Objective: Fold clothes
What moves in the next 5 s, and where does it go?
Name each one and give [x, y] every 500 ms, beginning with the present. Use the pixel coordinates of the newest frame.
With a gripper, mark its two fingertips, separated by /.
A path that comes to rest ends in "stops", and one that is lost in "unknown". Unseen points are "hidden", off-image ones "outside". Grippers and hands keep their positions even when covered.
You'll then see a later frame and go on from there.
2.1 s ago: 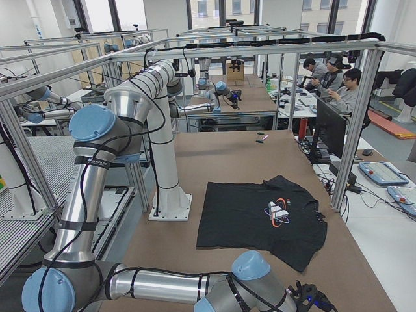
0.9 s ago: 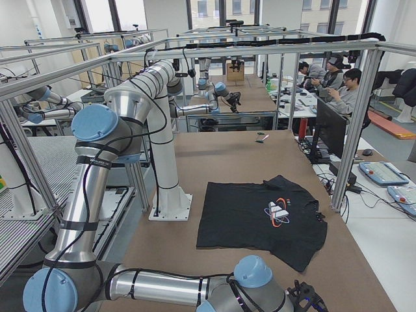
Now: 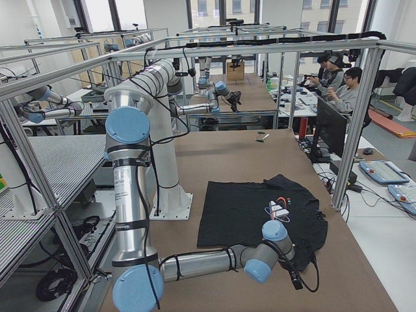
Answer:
left gripper: [296, 289]/[302, 288] [297, 284]/[302, 282] [299, 278]/[302, 277] [300, 272]/[303, 271] [298, 259]/[301, 258] [297, 245]/[299, 244] [291, 233]/[294, 233] [285, 222]/[288, 222] [284, 219]/[287, 219] [285, 221]/[288, 220] [286, 222]/[289, 221]
right gripper: [233, 112]/[237, 112] [234, 113]/[237, 112] [234, 113]/[238, 113] [234, 114]/[238, 113] [234, 114]/[238, 113] [234, 114]/[238, 113] [234, 114]/[238, 113] [234, 114]/[238, 113] [240, 120]/[244, 119] [249, 128]/[252, 127] [257, 137]/[261, 136]

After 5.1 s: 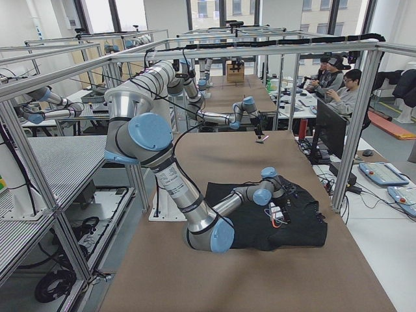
left gripper: [287, 222]/[289, 222] [286, 224]/[289, 223] [286, 226]/[289, 225] [286, 228]/[289, 226] [286, 228]/[289, 226] [285, 228]/[289, 225] [284, 228]/[289, 222] [284, 230]/[289, 223] [284, 231]/[289, 223] [269, 235]/[274, 226] [240, 240]/[245, 231]
right gripper: [259, 138]/[263, 137] [266, 151]/[269, 149] [272, 164]/[275, 161] [278, 174]/[279, 172] [278, 175]/[279, 173] [278, 174]/[279, 173] [279, 173]/[281, 172] [278, 178]/[280, 177] [277, 183]/[279, 183] [272, 184]/[274, 183] [263, 180]/[265, 179]

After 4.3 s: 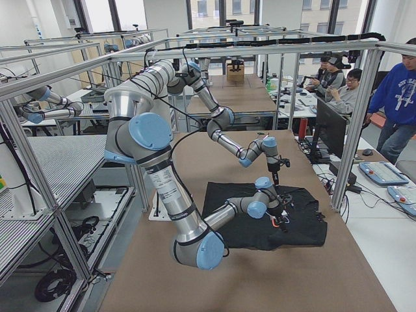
left gripper: [283, 232]/[289, 224] [254, 237]/[259, 228] [224, 242]/[230, 233] [195, 247]/[200, 238] [193, 248]/[198, 241] [193, 248]/[197, 244] [194, 247]/[196, 245] [195, 243]/[197, 242] [195, 240]/[197, 239] stops
right gripper: [276, 186]/[278, 185] [267, 182]/[269, 181] [258, 178]/[260, 176] [250, 174]/[252, 172] [249, 174]/[251, 172] [248, 175]/[251, 173] [244, 176]/[246, 174] [230, 178]/[233, 177] [217, 181]/[219, 179] [209, 182]/[211, 180] [208, 181]/[209, 180]

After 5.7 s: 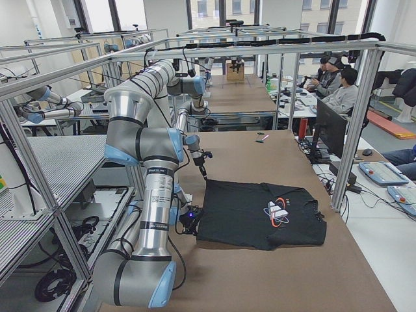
black printed T-shirt: [261, 214] [262, 214] [267, 213] [277, 212] [283, 212] [285, 212] stops
left gripper: [195, 236]/[197, 235] [204, 227]/[206, 226] [223, 220]/[225, 220] [261, 220]/[264, 219] [287, 222]/[289, 222] [296, 228]/[299, 228] [306, 234]/[308, 233] [307, 235]/[309, 235] [305, 233]/[309, 231] [299, 233]/[305, 230] [281, 237]/[287, 233]
right gripper: [205, 180]/[207, 179] [211, 171]/[213, 170] [224, 164]/[226, 163] [251, 160]/[253, 160] [269, 160]/[271, 160] [277, 164]/[279, 164] [284, 168]/[286, 167] [286, 170]/[288, 169] [286, 170]/[290, 170] stops

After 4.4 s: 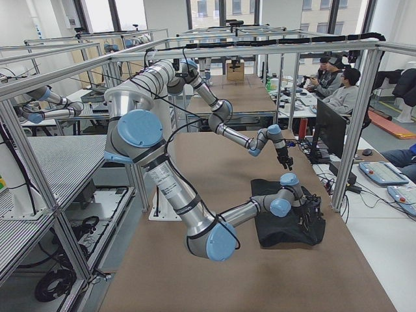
black printed T-shirt: [287, 213] [287, 213] [287, 213] [287, 213] [287, 213] [285, 213] [276, 214] [255, 218] [234, 221] stops
left gripper: [304, 231]/[309, 229] [286, 236]/[291, 232] [268, 241]/[273, 235] [264, 242]/[269, 238] [263, 243]/[267, 240] [258, 241]/[261, 239] [242, 230]/[245, 229] [223, 226]/[225, 224] [204, 221]/[206, 220] [210, 223]/[213, 221] [218, 224]/[220, 223]
right gripper: [285, 169]/[292, 170] [286, 169]/[292, 170] [286, 169]/[292, 170] [286, 169]/[293, 171] [286, 169]/[293, 171] [287, 170]/[293, 171] [287, 170]/[293, 171] [286, 170]/[293, 171] [286, 171]/[293, 172] [263, 176]/[269, 177] [241, 180]/[246, 181]

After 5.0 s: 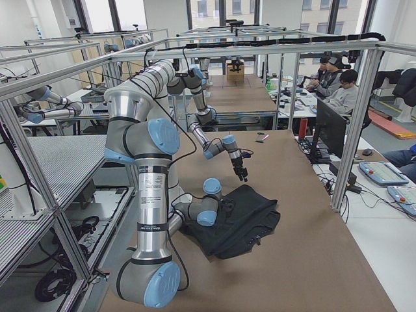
black printed T-shirt: [233, 222] [233, 222] [233, 222] [233, 222] [244, 218] [257, 215] [265, 213] stops
left gripper: [218, 224]/[220, 223] [218, 224]/[221, 223] [218, 225]/[221, 223] [218, 225]/[221, 224] [219, 224]/[222, 222] [220, 222]/[222, 221] [221, 220]/[225, 218] [222, 217]/[228, 214] [223, 215]/[228, 212] [223, 214]/[227, 210] [221, 212]/[224, 210]
right gripper: [241, 180]/[246, 181] [240, 182]/[244, 182] [239, 183]/[243, 183] [239, 185]/[241, 185] [260, 186]/[262, 185] [283, 187]/[285, 186] [295, 185]/[300, 186] [288, 181]/[297, 185] stops

